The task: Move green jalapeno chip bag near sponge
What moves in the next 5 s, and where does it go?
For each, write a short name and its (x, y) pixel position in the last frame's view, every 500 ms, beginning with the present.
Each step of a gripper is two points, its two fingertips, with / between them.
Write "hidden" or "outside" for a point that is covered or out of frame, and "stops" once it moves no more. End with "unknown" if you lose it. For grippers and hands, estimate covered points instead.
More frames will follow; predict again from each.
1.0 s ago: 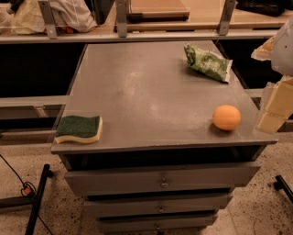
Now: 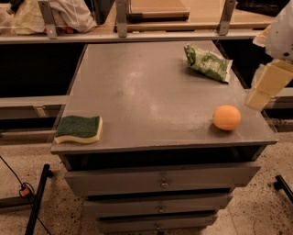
robot gripper: (250, 109)/(245, 100) (234, 84)/(230, 78) (226, 74)/(224, 69) (215, 70)/(216, 65) (211, 65)/(212, 60) (209, 65)/(211, 59) (201, 71)/(205, 63) (197, 71)/(202, 63) (198, 69)/(202, 60) (200, 68)/(204, 60) (202, 67)/(206, 61)

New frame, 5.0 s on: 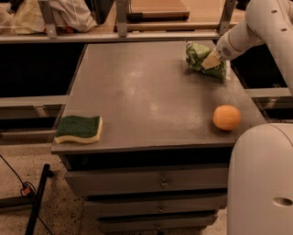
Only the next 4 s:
green jalapeno chip bag: (207, 61) (202, 64) (191, 75) (177, 83) (164, 88) (152, 90) (143, 93) (136, 97) (130, 101)
robot gripper: (202, 67)/(206, 61) (199, 70)/(201, 63) (190, 80)/(190, 72) (177, 88)/(178, 77) (165, 93)/(165, 80) (155, 95)/(154, 81) (147, 98)/(145, 83) (141, 102)/(138, 86) (135, 106)/(131, 88)

